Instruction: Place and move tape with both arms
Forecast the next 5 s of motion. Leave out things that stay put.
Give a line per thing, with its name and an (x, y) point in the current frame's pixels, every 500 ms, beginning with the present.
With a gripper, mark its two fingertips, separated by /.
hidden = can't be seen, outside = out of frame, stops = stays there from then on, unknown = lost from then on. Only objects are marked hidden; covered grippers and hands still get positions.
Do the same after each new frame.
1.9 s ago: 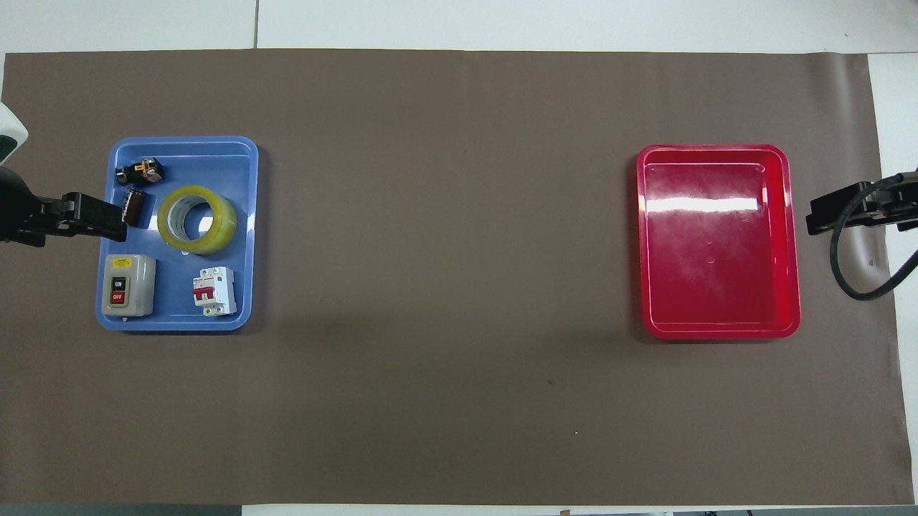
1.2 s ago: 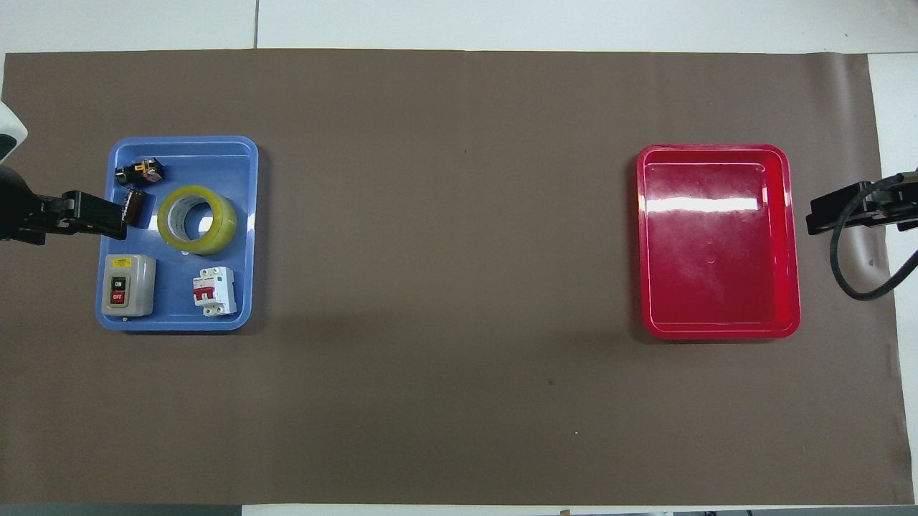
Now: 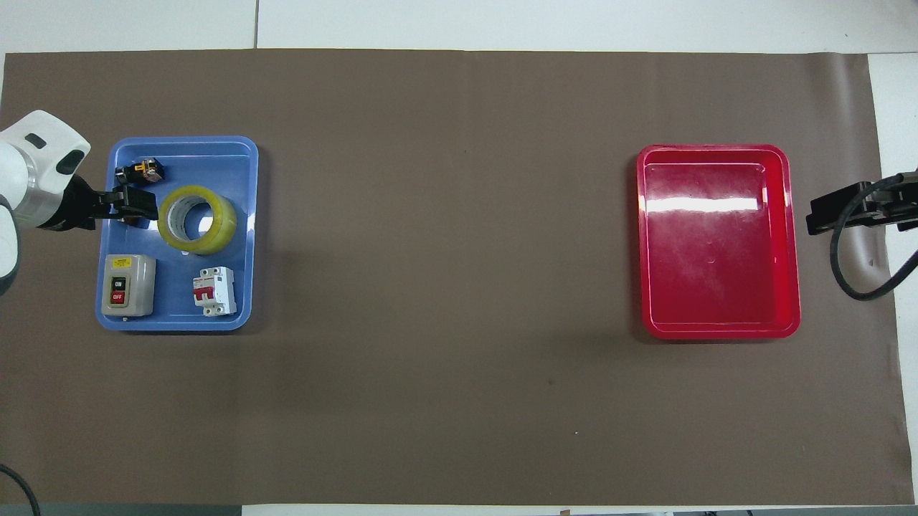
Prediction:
yellow tape roll: (197, 219) (197, 219) (197, 219) (199, 216) (264, 186) (416, 206) (446, 222) stops
robot's left gripper: (147, 209)/(87, 218) (169, 207)/(123, 215) (180, 217)/(141, 225) (175, 221)/(164, 223) (218, 192)/(205, 196) (402, 218)/(391, 224) (431, 232)/(421, 237) (414, 208)/(375, 228) (234, 194)/(168, 216) (145, 234)/(71, 243) (149, 255)/(75, 263)
robot's right gripper: (898, 217)/(813, 221) (898, 217)/(813, 221) (898, 217)/(813, 221) (898, 217)/(813, 221) (898, 217)/(813, 221) (898, 217)/(813, 221) (898, 217)/(813, 221) (898, 218)/(813, 222) (842, 214)/(761, 225) (612, 210)/(546, 220) (518, 217)/(463, 228)

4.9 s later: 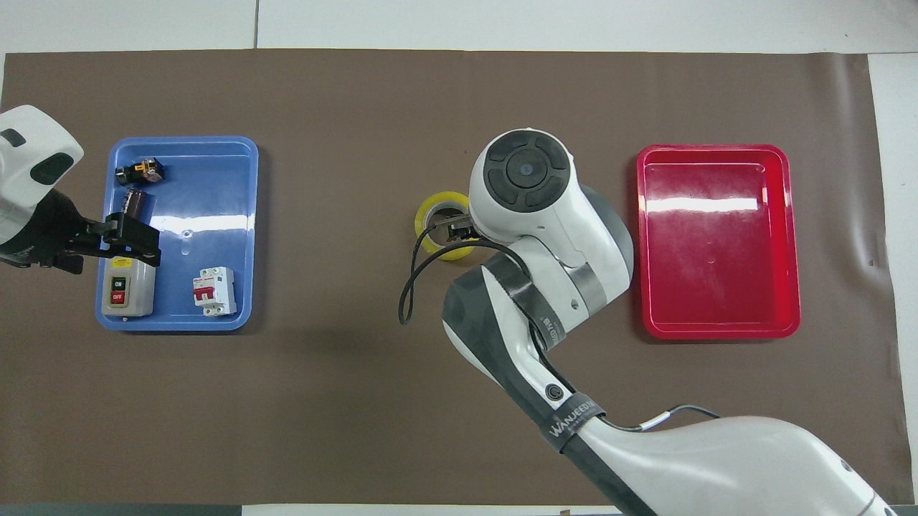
yellow tape roll: (448, 225) (448, 225) (476, 218) (525, 211) (668, 216) (712, 239) (717, 253) stops
robot's left gripper: (149, 255)/(75, 263) (151, 256)/(77, 263) (137, 254)/(63, 262) (147, 255)/(72, 261) (145, 254)/(69, 260) (141, 251)/(64, 257) (140, 251)/(63, 257) (136, 247)/(59, 254) stops
robot's right gripper: (524, 218)/(468, 229) (507, 221)/(459, 231) (490, 226)/(473, 230) (552, 201)/(540, 204) (707, 193)/(695, 199) (741, 218)/(731, 225) (743, 231)/(733, 237) (744, 236)/(731, 245) (798, 206)/(744, 230) (893, 214)/(811, 223) outside/(849, 230)

